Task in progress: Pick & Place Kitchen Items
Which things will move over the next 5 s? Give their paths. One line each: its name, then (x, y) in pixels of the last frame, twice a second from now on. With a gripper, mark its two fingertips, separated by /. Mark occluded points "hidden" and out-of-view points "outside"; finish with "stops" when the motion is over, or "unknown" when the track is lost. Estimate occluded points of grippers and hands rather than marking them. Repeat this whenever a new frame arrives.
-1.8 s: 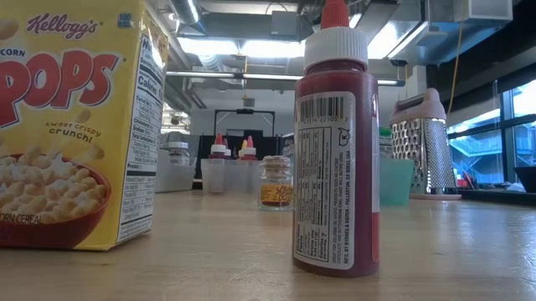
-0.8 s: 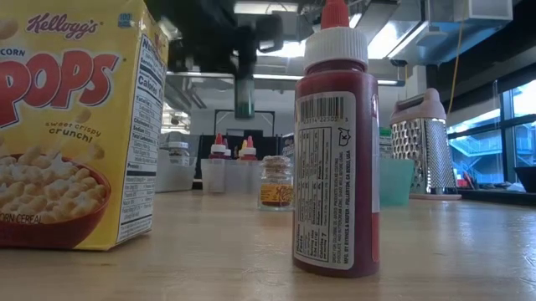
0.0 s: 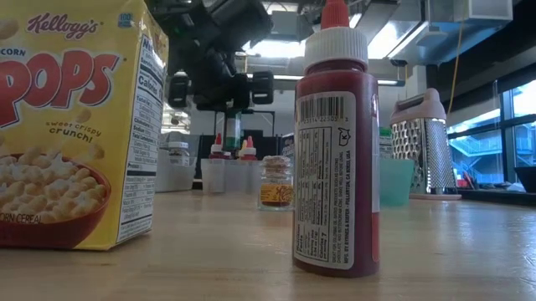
green squeeze bottle: (234, 119) (238, 130) (246, 143) (256, 161) (257, 165) stops
black robot gripper: (226, 110)/(241, 109) (231, 122)/(245, 121) (240, 132)/(253, 131) (249, 148)/(264, 147) (245, 133)/(270, 133) (237, 95)/(271, 96) (231, 36)/(265, 38) outside outside outside outside

